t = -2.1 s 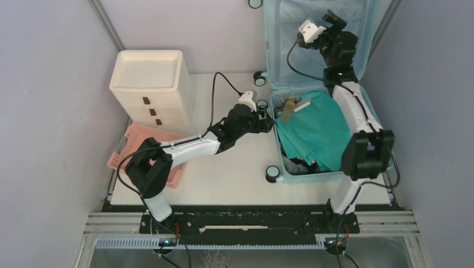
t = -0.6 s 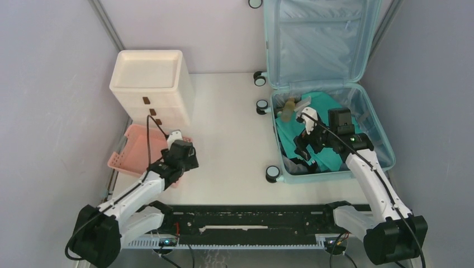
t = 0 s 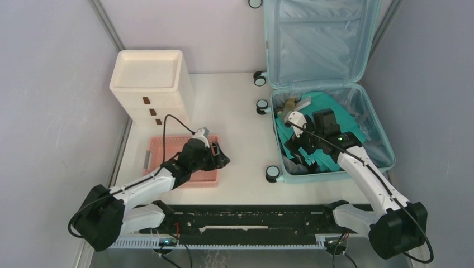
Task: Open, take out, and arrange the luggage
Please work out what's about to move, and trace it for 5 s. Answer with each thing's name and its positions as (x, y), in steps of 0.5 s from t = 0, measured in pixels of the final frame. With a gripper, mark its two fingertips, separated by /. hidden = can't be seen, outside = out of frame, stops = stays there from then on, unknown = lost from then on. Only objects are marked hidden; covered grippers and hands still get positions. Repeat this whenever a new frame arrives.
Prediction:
pink plastic basket: (183, 161) (202, 162) stops
teal garment: (318, 132) (319, 131) (322, 131) (325, 132) (326, 133) (323, 133) (318, 135) (311, 136) (295, 134) (264, 138) (230, 143)
robot's left gripper: (218, 162)/(229, 160) (236, 158)/(247, 157) (233, 146)/(245, 146) (250, 148)/(260, 148) (286, 136)/(296, 130) (293, 133)/(304, 123) (297, 134)/(304, 128) (294, 133)/(294, 133) (278, 127)/(278, 127) (248, 127)/(249, 128) (218, 132)/(218, 132)
robot's right gripper: (292, 153)/(304, 137) (302, 147)/(308, 139) (312, 141)/(312, 141) (324, 136)/(324, 136) (319, 138)/(319, 138) (310, 141)/(310, 141) (304, 148)/(305, 145) (311, 148)/(319, 136) (323, 135)/(334, 128) stops

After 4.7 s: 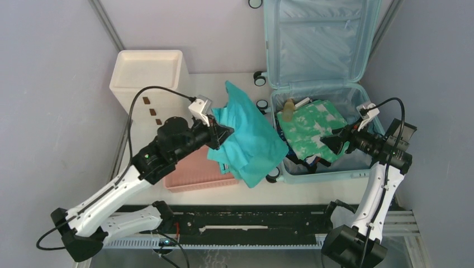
pink plastic basket: (202, 162) (200, 162) (197, 162) (193, 162) (192, 162) (192, 162) (211, 161) stops
teal garment: (246, 138) (216, 147) (213, 153) (211, 158) (207, 158) (206, 158) (224, 153) (226, 154) (218, 153) stops
robot's left gripper: (232, 128)/(232, 128) (206, 133)/(206, 134) (188, 145)/(188, 145) (182, 155)/(182, 155) (179, 158)/(180, 158) (180, 157)/(180, 157) (202, 156)/(202, 156) (203, 151)/(204, 151) (194, 156)/(196, 156) (169, 142)/(188, 138) (172, 154)/(188, 148)
robot's right gripper: (322, 137)/(333, 131) (321, 138)/(332, 131) (317, 140)/(327, 132) (303, 147)/(310, 137) (241, 169)/(242, 164) (211, 167)/(212, 166) (236, 163)/(237, 162) (232, 168)/(234, 162) (230, 160)/(232, 157) (228, 162)/(230, 159) (233, 151)/(236, 148)

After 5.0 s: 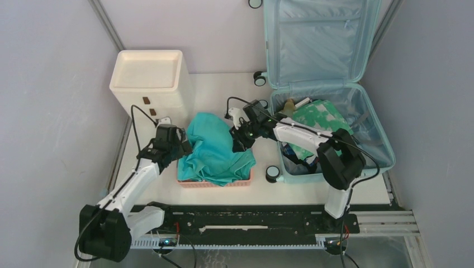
pink plastic basket: (215, 161) (220, 161) (221, 161) (221, 161) (222, 160) (224, 160) stops
teal garment: (215, 152) (220, 152) (221, 152) (221, 152) (223, 152) (225, 152) stops
robot's left gripper: (172, 155)/(189, 148) (189, 162)/(199, 157) (177, 149)/(194, 144) (181, 144)/(197, 141) (180, 143)/(196, 140) (186, 142)/(201, 139) (193, 138)/(205, 136) (198, 139)/(207, 138) (212, 147)/(222, 147) (215, 147)/(225, 147) (220, 149)/(230, 149)
robot's right gripper: (234, 151)/(236, 148) (242, 148)/(245, 142) (230, 128)/(234, 118) (221, 127)/(227, 120) (221, 129)/(222, 129) (230, 135)/(230, 135) (245, 127)/(252, 119) (287, 144)/(298, 130) (291, 152)/(301, 138) (300, 146)/(308, 137) (303, 148)/(311, 139)

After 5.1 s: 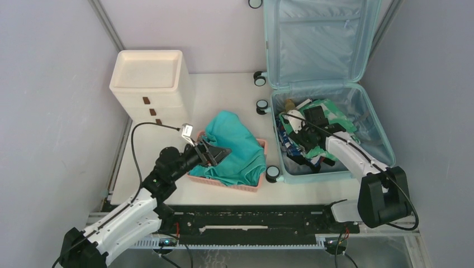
robot's left gripper: (221, 149)/(230, 149) (239, 142)/(249, 143) (255, 139)/(265, 140) (271, 138)/(281, 135) (282, 139)/(293, 133) (277, 136)/(288, 131) (271, 141)/(283, 137) (270, 143)/(282, 139) (276, 145)/(287, 141) (286, 143)/(294, 139) (289, 143)/(294, 141)
robot's right gripper: (303, 147)/(310, 140) (313, 142)/(313, 142) (308, 149)/(315, 143) (315, 143)/(315, 143) (313, 148)/(317, 145) (307, 154)/(316, 142) (308, 151)/(315, 140) (312, 143)/(312, 143) (316, 141)/(316, 141) (314, 143)/(316, 142) (312, 145)/(314, 143)

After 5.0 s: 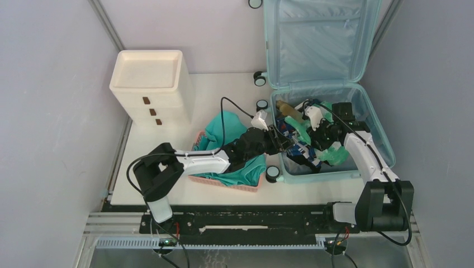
green and white tie-dye garment: (324, 133) (324, 134) (326, 135) (327, 135) (326, 136) (326, 136) (326, 136) (324, 137) (320, 139) (310, 141) (301, 142)
robot's left gripper: (289, 143)/(294, 142) (288, 144)/(293, 143) (292, 142)/(301, 137) (301, 131)/(310, 123) (301, 135)/(311, 125) (293, 131)/(304, 120) (297, 141)/(309, 129) (301, 138)/(311, 128) (304, 136)/(304, 136) (294, 134)/(294, 134) (285, 135)/(286, 135)
robot's right gripper: (313, 145)/(316, 142) (314, 144)/(316, 141) (315, 141)/(315, 141) (315, 140)/(315, 139) (312, 140)/(313, 140) (313, 140)/(313, 139) (312, 140)/(312, 140) (308, 141)/(309, 141) (310, 140)/(317, 132) (320, 131)/(330, 124) (323, 132)/(333, 128)

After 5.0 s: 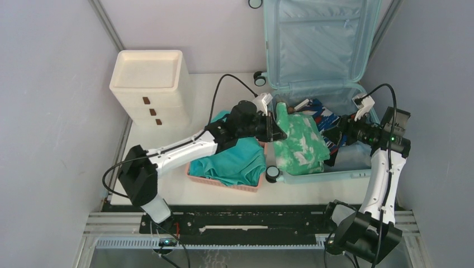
green and white tie-dye garment: (300, 142) (273, 138) (236, 145) (230, 149) stops
robot's left gripper: (284, 135)/(285, 135) (263, 128)/(264, 128) (223, 137)/(224, 137) (202, 145)/(209, 147) (181, 125)/(202, 126) (214, 143)/(216, 143) (208, 144)/(215, 143) (185, 133)/(201, 135) (196, 138)/(209, 139) (203, 138)/(215, 139) (205, 141)/(216, 142)
robot's right gripper: (323, 132)/(333, 128) (322, 133)/(332, 129) (320, 133)/(330, 129) (317, 134)/(327, 130) (311, 137)/(320, 131) (309, 138)/(319, 131) (308, 138)/(318, 131) (303, 142)/(315, 125) (295, 156)/(306, 143) (293, 155)/(303, 142) (304, 142)/(304, 142)

